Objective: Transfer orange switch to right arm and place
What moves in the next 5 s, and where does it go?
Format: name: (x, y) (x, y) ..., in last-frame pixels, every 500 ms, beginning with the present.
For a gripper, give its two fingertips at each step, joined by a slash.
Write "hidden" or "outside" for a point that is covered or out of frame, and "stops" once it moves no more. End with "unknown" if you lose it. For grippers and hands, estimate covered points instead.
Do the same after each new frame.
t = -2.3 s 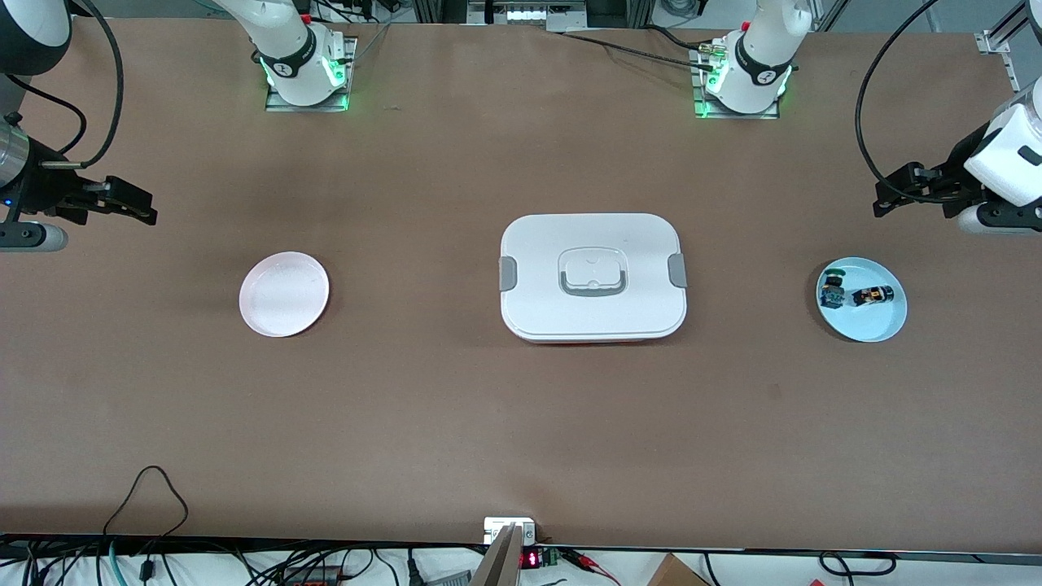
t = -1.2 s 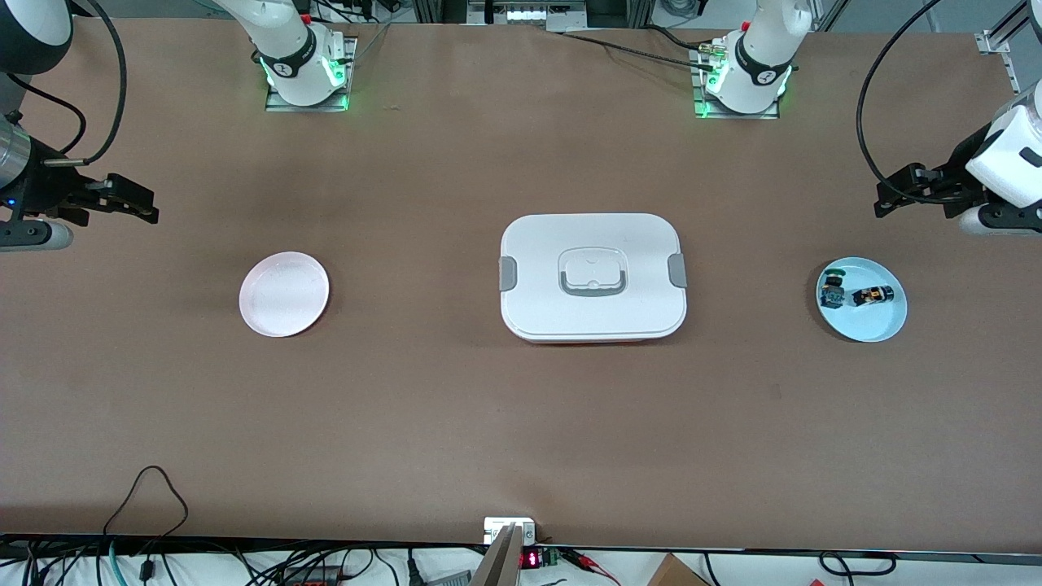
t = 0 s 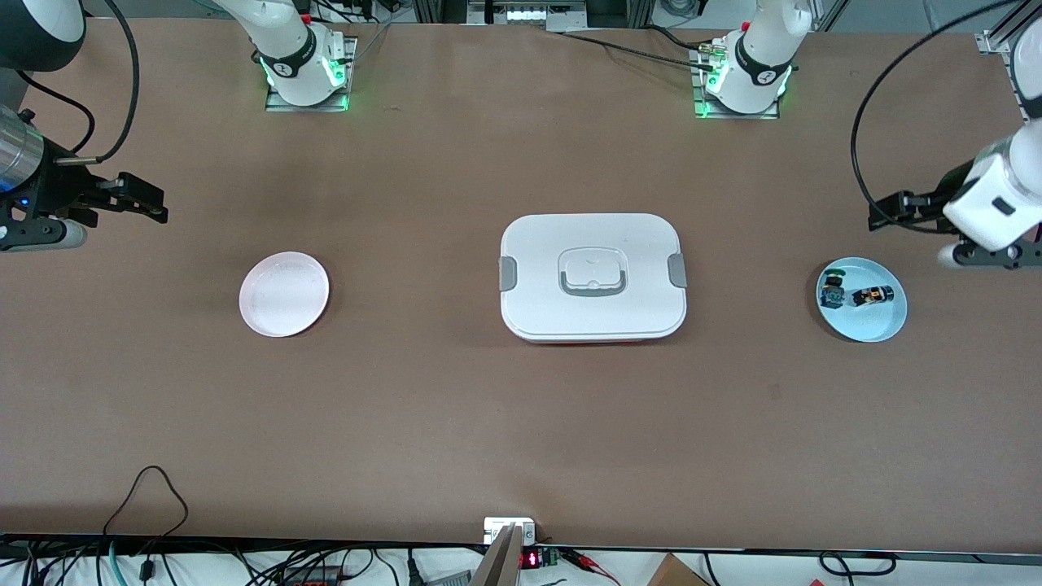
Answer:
orange and black switch: (874, 295) (874, 295) (874, 295) (874, 295) (874, 295) (875, 295) (883, 297) (891, 299) (863, 287) (815, 269) (720, 269)
robot's left gripper: (871, 224)/(934, 224) (904, 246)/(959, 238) (898, 292)/(948, 282) (882, 304)/(926, 296) (865, 305)/(907, 297) (859, 304)/(901, 296) (856, 299)/(887, 293) (865, 306)/(897, 302) (883, 285)/(920, 284) (804, 265)/(834, 280) (714, 275)/(721, 309)

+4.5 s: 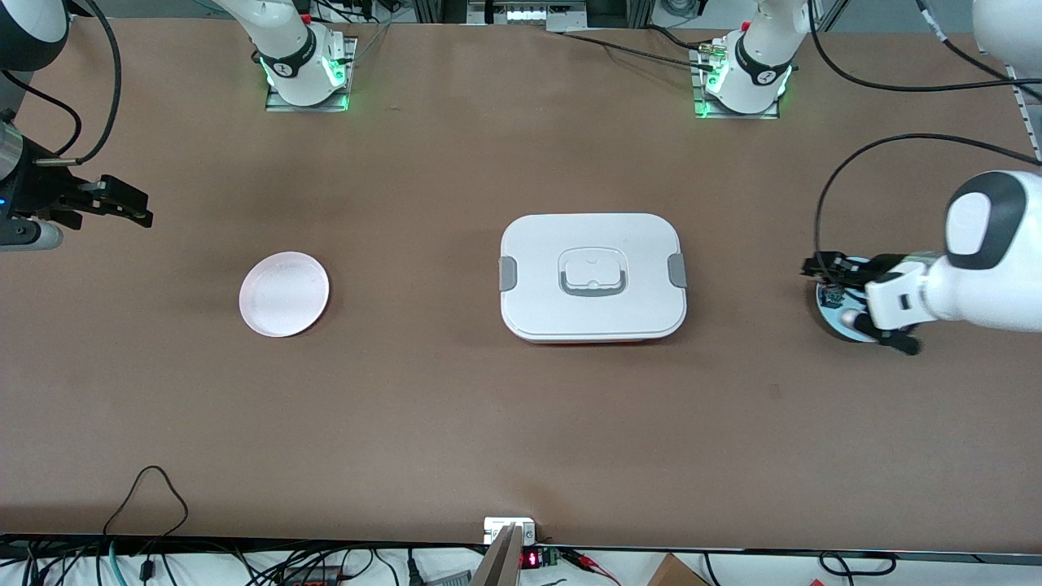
orange and black switch: (816, 269) (720, 269) (625, 269) (547, 263) (514, 256) stops
robot's left gripper: (805, 265)/(835, 280) (715, 275)/(723, 309) (617, 264)/(611, 307) (528, 239)/(522, 284) (510, 237)/(507, 283) stops
robot's right gripper: (82, 223)/(147, 222) (82, 223)/(147, 222) (93, 223)/(156, 220) (189, 210)/(231, 194) (280, 208)/(307, 183) (356, 208)/(371, 186) (432, 197)/(442, 177) (460, 213)/(461, 189) (486, 254)/(485, 229) (504, 265)/(503, 239) (514, 270)/(513, 246)

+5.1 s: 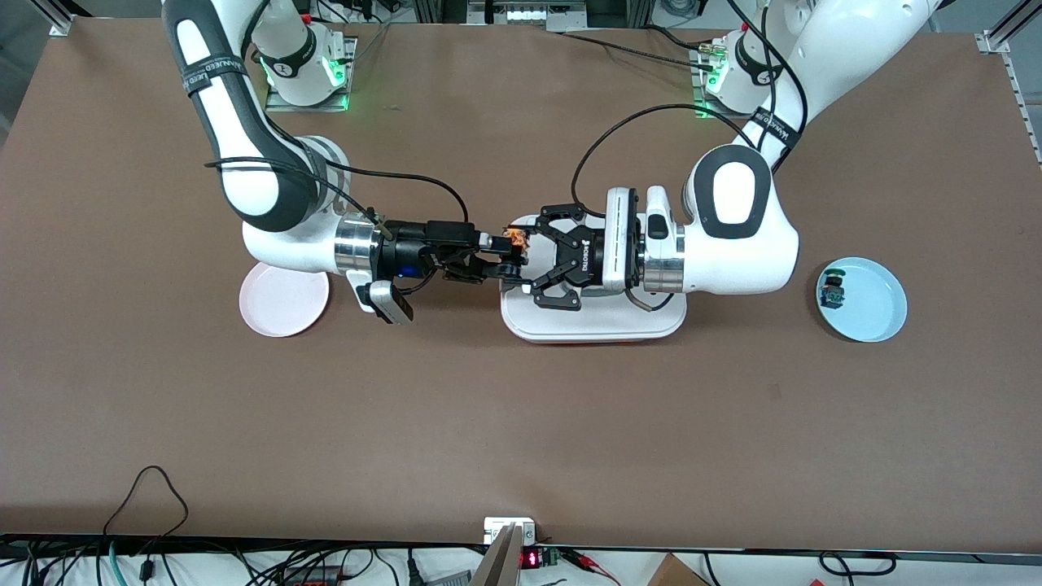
orange and black switch: (513, 252) (511, 251) (511, 249) (510, 248) (510, 246) (507, 243) (485, 239) (407, 234) (341, 226) (282, 244) (254, 269)
robot's left gripper: (507, 233)/(503, 279) (506, 232)/(502, 278) (505, 231)/(501, 277) (503, 229)/(499, 275) (509, 223)/(503, 283) (524, 213)/(517, 277) (593, 195)/(583, 259) (651, 181)/(657, 240) (723, 186)/(753, 235) (776, 199)/(830, 232) (846, 218)/(914, 236)
robot's right gripper: (515, 271)/(513, 247) (521, 268)/(520, 246) (522, 269)/(521, 251) (525, 263)/(524, 253) (526, 260)/(526, 250) (527, 259)/(526, 248) (504, 254)/(503, 242) (421, 253)/(420, 239) (350, 236)/(352, 223) (286, 245)/(295, 232) (244, 282)/(252, 265)

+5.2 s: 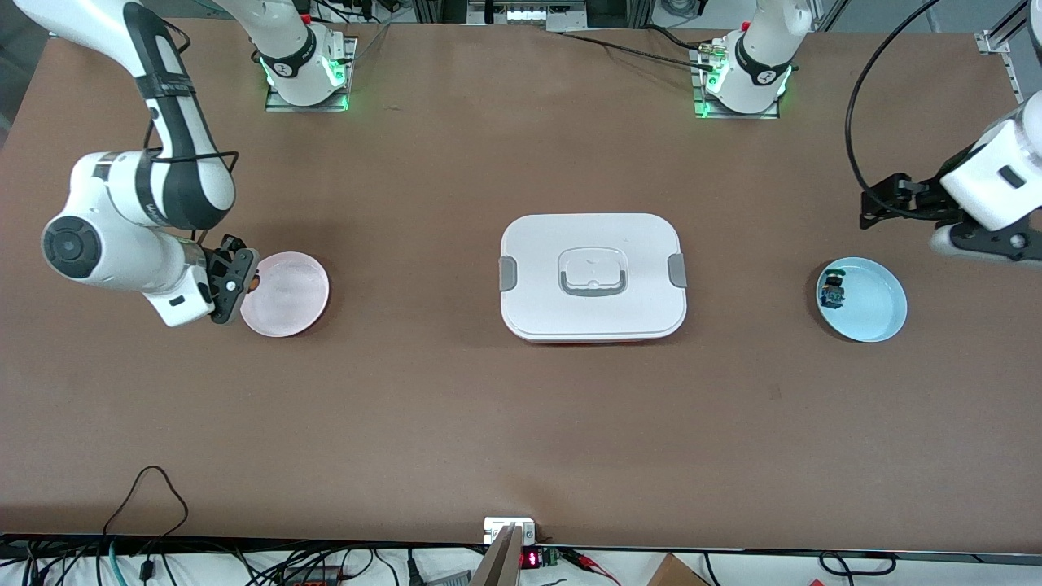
orange and black switch: (249, 277) (265, 291) hidden hidden hidden hidden hidden (280, 288) stops
robot's left gripper: (862, 223)/(932, 233) (863, 206)/(931, 212) (860, 204)/(928, 210) stops
robot's right gripper: (243, 290)/(251, 272) (263, 306)/(267, 288) (281, 302)/(283, 285) (288, 301)/(289, 285) (287, 306)/(288, 290) (287, 305)/(287, 289) (287, 305)/(288, 284) (259, 313)/(264, 270) (222, 312)/(243, 262) (202, 276)/(246, 240) (197, 230)/(251, 215)

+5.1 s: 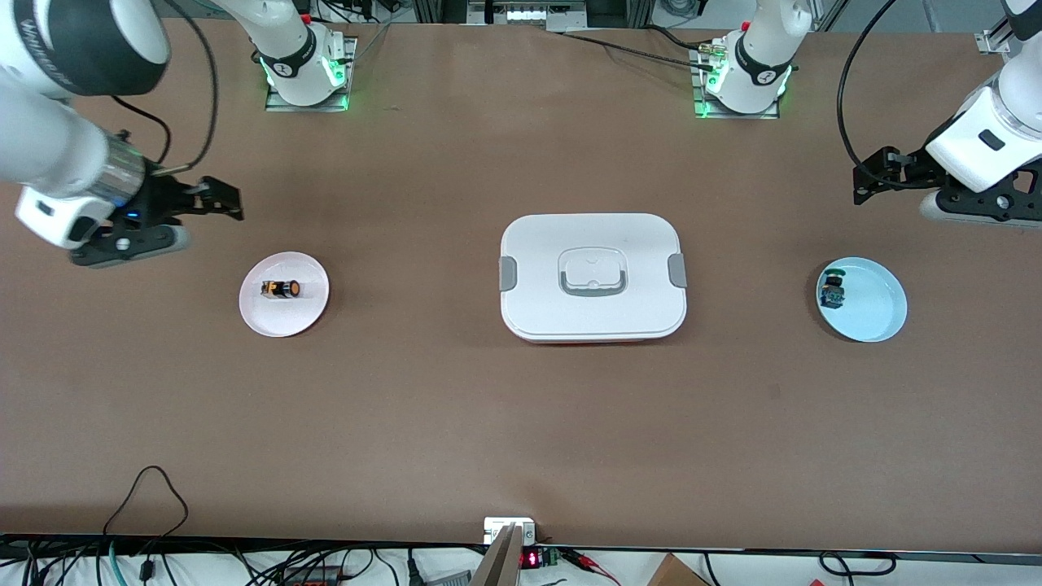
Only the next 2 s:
robot's right gripper: (181, 228)/(237, 216) (89, 216)/(149, 213) (103, 217)/(163, 215) (73, 199)/(137, 198) (70, 219)/(136, 219)

